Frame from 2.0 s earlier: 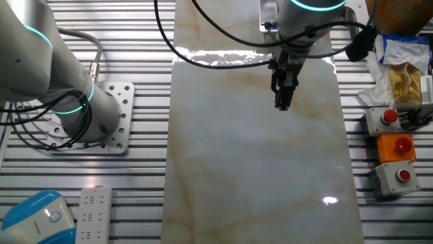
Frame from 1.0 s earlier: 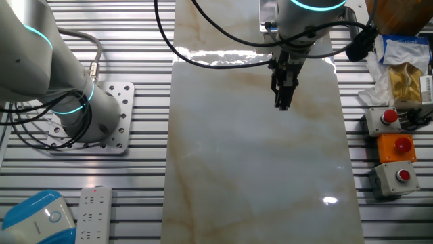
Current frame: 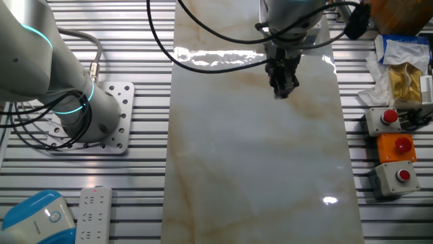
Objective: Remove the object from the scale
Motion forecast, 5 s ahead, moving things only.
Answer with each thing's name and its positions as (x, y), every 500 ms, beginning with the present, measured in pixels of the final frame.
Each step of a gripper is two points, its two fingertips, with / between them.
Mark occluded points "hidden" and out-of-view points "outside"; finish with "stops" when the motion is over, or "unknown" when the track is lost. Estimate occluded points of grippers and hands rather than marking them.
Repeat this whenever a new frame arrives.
gripper: (274, 79)/(281, 99) (277, 88)/(278, 90) (277, 89)/(277, 89) (277, 88)/(277, 88) (270, 68)/(270, 68) (275, 49)/(275, 49) (284, 37)/(284, 37) stops

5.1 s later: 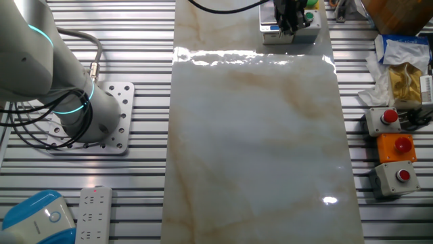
gripper: (284, 37)/(284, 37) (284, 37)/(284, 37) (284, 37)/(284, 37) (284, 36)/(284, 36) (284, 32)/(284, 32) (282, 12)/(282, 12) outside outside outside outside outside/(275, 1)

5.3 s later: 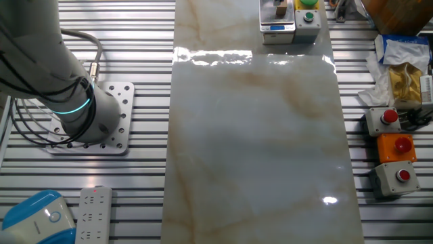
gripper: outside/(276, 3) outside/(276, 10) outside/(275, 12) outside/(275, 14) (273, 3)/(275, 11) (274, 3)/(275, 8) (274, 2)/(275, 8) outside/(279, 10) outside/(291, 7) outside/(293, 9) outside/(294, 10)

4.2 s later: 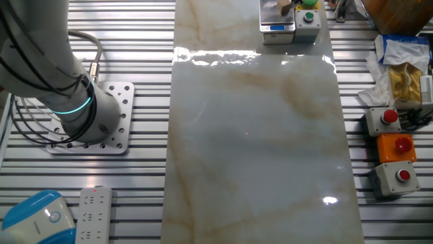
small wooden block: (284, 7) (284, 7) (284, 7) (285, 9) (285, 9) (288, 4) (288, 23) (286, 49) (285, 74) stops
gripper: outside/(293, 8) outside/(294, 10) outside/(294, 11) (285, 3)/(290, 9) (285, 2)/(290, 8) (288, 2)/(293, 8) (289, 17)/(295, 24) (286, 46)/(293, 53) (285, 69)/(292, 75) stops

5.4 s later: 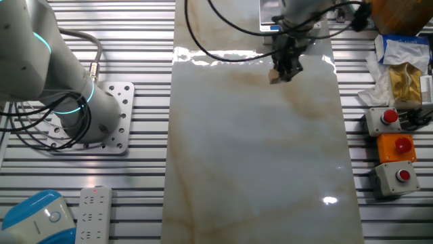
gripper: (277, 70)/(280, 78) (278, 68)/(281, 76) (277, 67)/(280, 75) (277, 65)/(280, 73) (276, 64)/(278, 72) (276, 63)/(278, 71) (275, 62)/(278, 71) (274, 63)/(278, 74) (272, 68)/(276, 79) (269, 72)/(274, 84) (275, 73)/(277, 80)

